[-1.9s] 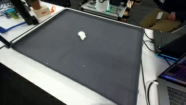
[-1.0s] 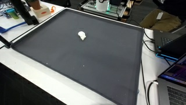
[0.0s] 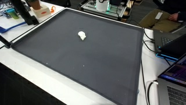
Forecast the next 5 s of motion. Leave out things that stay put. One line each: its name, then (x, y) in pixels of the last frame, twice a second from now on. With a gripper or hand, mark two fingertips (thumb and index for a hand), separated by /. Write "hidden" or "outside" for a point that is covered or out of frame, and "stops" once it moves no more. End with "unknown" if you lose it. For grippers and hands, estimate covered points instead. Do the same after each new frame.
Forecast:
white VR controller: hidden (159, 1) hidden (163, 1) (163, 5) hidden hidden hidden hidden hidden (154, 1)
human hand on the left: outside (157, 1)/(154, 2) outside (158, 1)/(156, 4) (160, 3)/(157, 6) (159, 3)/(156, 5) (158, 1)/(155, 2) outside outside outside (153, 0)/(151, 1)
gripper: outside outside/(82, 1) (75, 8)/(86, 10) (74, 10)/(85, 13) (78, 17)/(89, 20) (79, 20)/(89, 23) (78, 20)/(89, 23) (78, 19)/(89, 23) (75, 18)/(86, 22) (75, 19)/(86, 23) (75, 23)/(86, 27)

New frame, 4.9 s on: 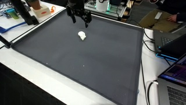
white plastic dough scraper: hidden hidden hidden hidden hidden hidden hidden (167, 13) (163, 8) (155, 3) (147, 4)
white VR controller: (154, 1) hidden hidden (154, 2) (150, 4) (151, 4) (155, 2) (160, 1) hidden hidden hidden
human hand on the right: (168, 17)/(167, 20) (168, 17)/(167, 20) (168, 17)/(167, 20) (168, 17)/(167, 20) (168, 17)/(167, 20) (168, 17)/(167, 19) (167, 15)/(166, 18) (167, 14)/(164, 17) (164, 10)/(162, 12) (158, 6)/(156, 7) (150, 6)/(148, 8)
human hand on the left: (153, 0)/(151, 1) outside outside (153, 1)/(149, 3) (150, 2)/(146, 5) (149, 3)/(145, 5) outside outside outside outside outside
gripper: (75, 23)/(86, 27) (73, 23)/(83, 28) (72, 24)/(83, 29) (73, 23)/(84, 29) (74, 25)/(84, 31) (73, 26)/(83, 32) (67, 17)/(77, 23) (56, 7)/(67, 11) (57, 2)/(69, 5) (57, 2)/(69, 5) outside

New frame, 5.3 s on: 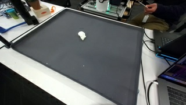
white plastic dough scraper: (143, 5) (124, 2) (101, 3) (91, 2) (88, 2) (87, 2) (86, 4) (86, 6) (87, 10) (89, 12) (86, 13)
human hand on the right: (146, 6)/(145, 8) (126, 4)/(124, 8) (104, 3)/(100, 8) (94, 1)/(89, 6) (100, 2)/(96, 6) (129, 3)/(129, 6) (145, 13)/(145, 16) (161, 22)/(160, 26) stops
gripper: outside outside outside outside outside outside outside (87, 2)/(87, 3) (89, 10)/(90, 10) (90, 11)/(90, 11) (87, 12)/(88, 12)

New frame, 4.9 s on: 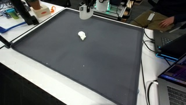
white plastic dough scraper: (86, 13) (86, 16) (86, 16) (85, 20) (84, 26) (83, 27) (83, 28) (82, 30) (81, 30) (79, 30) (79, 28)
white VR controller: hidden hidden hidden hidden (151, 1) (151, 1) (151, 1) (149, 1) (142, 1) hidden hidden
human hand on the left: outside outside outside (151, 1)/(148, 2) (148, 1)/(144, 4) (148, 1)/(145, 3) (148, 1)/(145, 3) (146, 1)/(144, 2) (141, 1)/(138, 3) (139, 0)/(137, 1) outside
gripper: (87, 12)/(88, 12) (87, 16)/(87, 16) (87, 15)/(87, 16) (86, 19)/(86, 19) (85, 26)/(85, 26) (84, 28)/(84, 28) (82, 28)/(83, 28) (83, 28)/(83, 29) (82, 30)/(82, 31) (80, 30)/(80, 31) (79, 29)/(79, 30)

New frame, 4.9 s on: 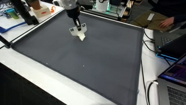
white plastic dough scraper: (78, 30) (83, 22) (87, 15) (91, 10) (97, 8) (112, 6) hidden hidden hidden hidden hidden
human hand on the right: (160, 23)/(159, 26) (157, 22)/(156, 25) (154, 20)/(153, 23) (144, 14)/(143, 17) (117, 9)/(112, 14) (113, 11)/(109, 15) outside outside (170, 9)/(169, 12) (167, 14)/(166, 17) (166, 15)/(165, 18)
gripper: (79, 30)/(79, 30) (78, 26)/(78, 26) (86, 15)/(87, 15) (93, 7)/(93, 7) (95, 7)/(95, 7) (101, 1)/(102, 1) outside outside outside (92, 6)/(103, 8) (89, 10)/(100, 13)

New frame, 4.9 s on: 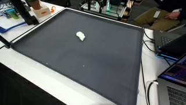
gripper: (89, 10)/(100, 13) (84, 14)/(94, 16) (81, 16)/(91, 19) (77, 16)/(87, 18) (78, 18)/(89, 21) (74, 21)/(84, 25) (74, 22)/(84, 25) (75, 24)/(85, 27) (73, 24)/(83, 26) (73, 24)/(83, 27) (70, 24)/(80, 28)

